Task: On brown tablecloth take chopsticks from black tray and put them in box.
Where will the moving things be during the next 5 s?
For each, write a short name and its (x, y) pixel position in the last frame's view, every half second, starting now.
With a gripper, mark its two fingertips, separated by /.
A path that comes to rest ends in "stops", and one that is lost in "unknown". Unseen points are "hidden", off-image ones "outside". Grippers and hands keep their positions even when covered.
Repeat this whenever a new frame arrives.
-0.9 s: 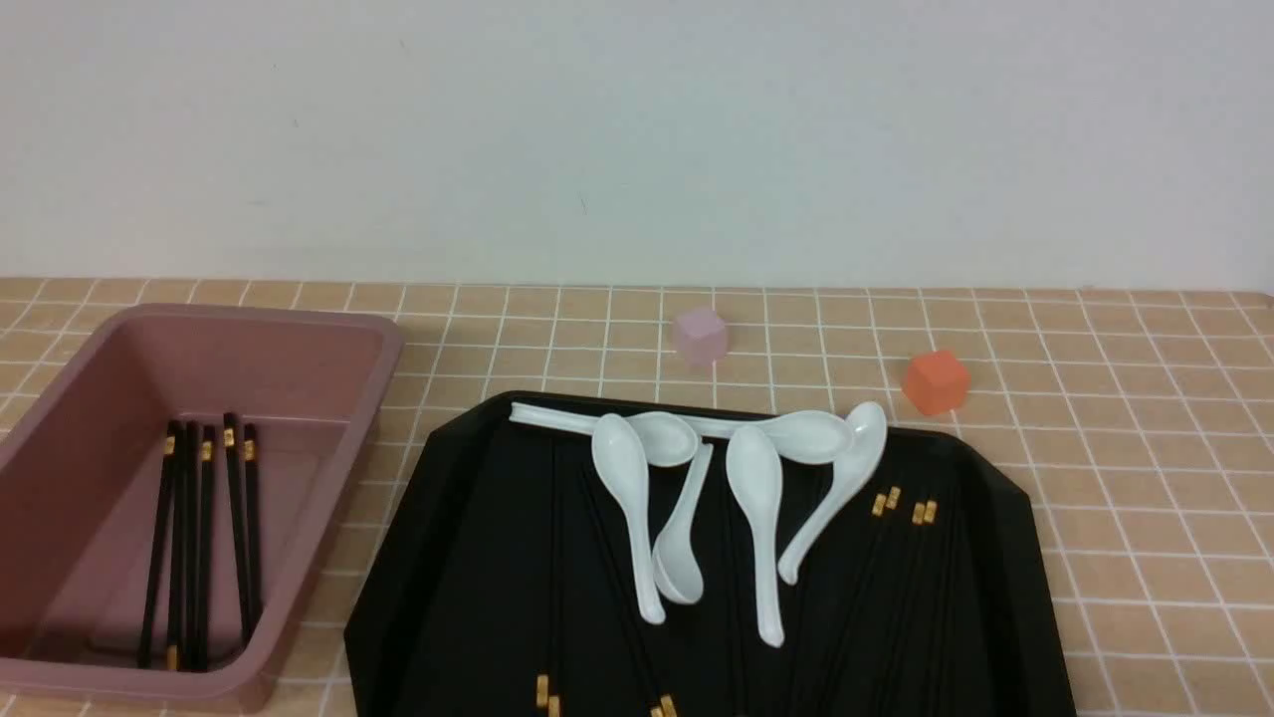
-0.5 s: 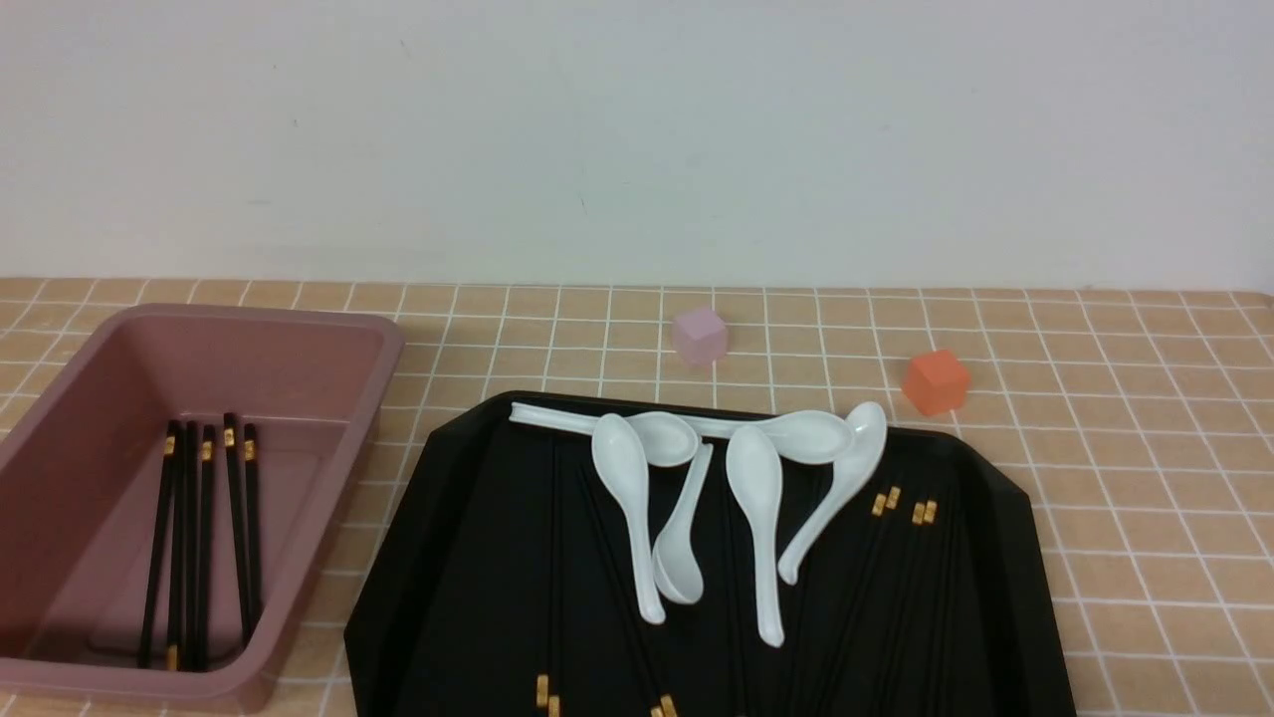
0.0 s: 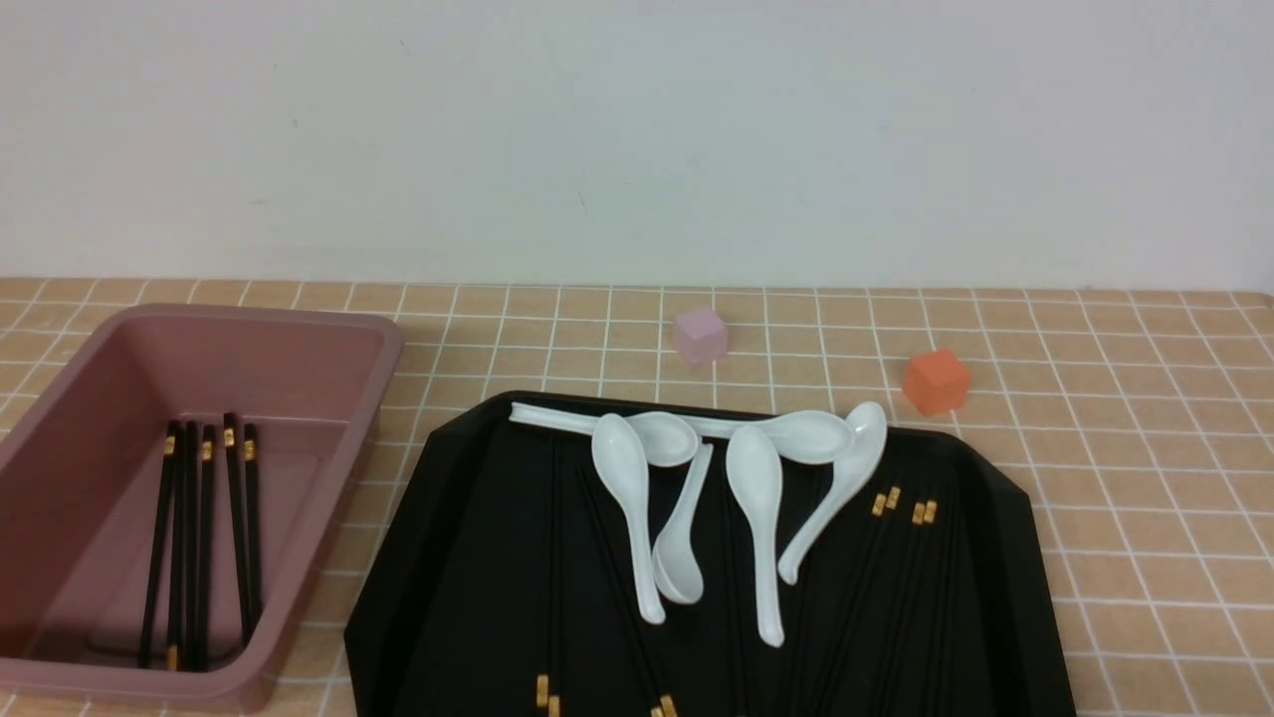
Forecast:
pair of black chopsticks with gold bands: (551, 580) (551, 580) (551, 580) (551, 580) (551, 580) (551, 580) (551, 580) (542, 580) (539, 580) (512, 567) (291, 414)
robot's left gripper: outside outside outside (189, 598)/(189, 598) outside (501, 667)/(553, 658) (512, 654)/(579, 651) (516, 646)/(563, 647) (512, 647)/(549, 650) (504, 648)/(523, 650) (345, 454)/(368, 451)

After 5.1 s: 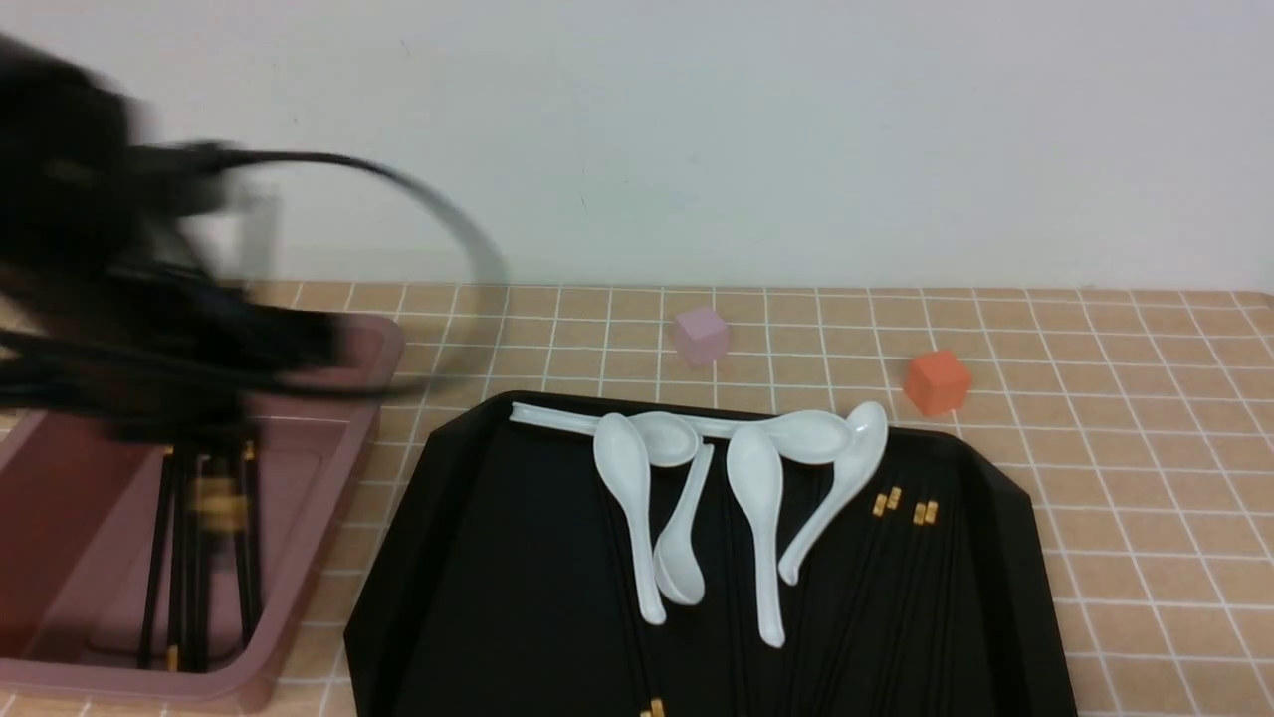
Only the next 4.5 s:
pair of black chopsticks with gold bands: (237, 376) (64, 392) (123, 488) (161, 546) stops
robot's left gripper: (215, 438)/(240, 433) (61, 457)/(87, 450) (124, 543)/(183, 529) (235, 577)/(235, 577) (154, 620)/(154, 620) (118, 595)/(118, 595) outside outside stops

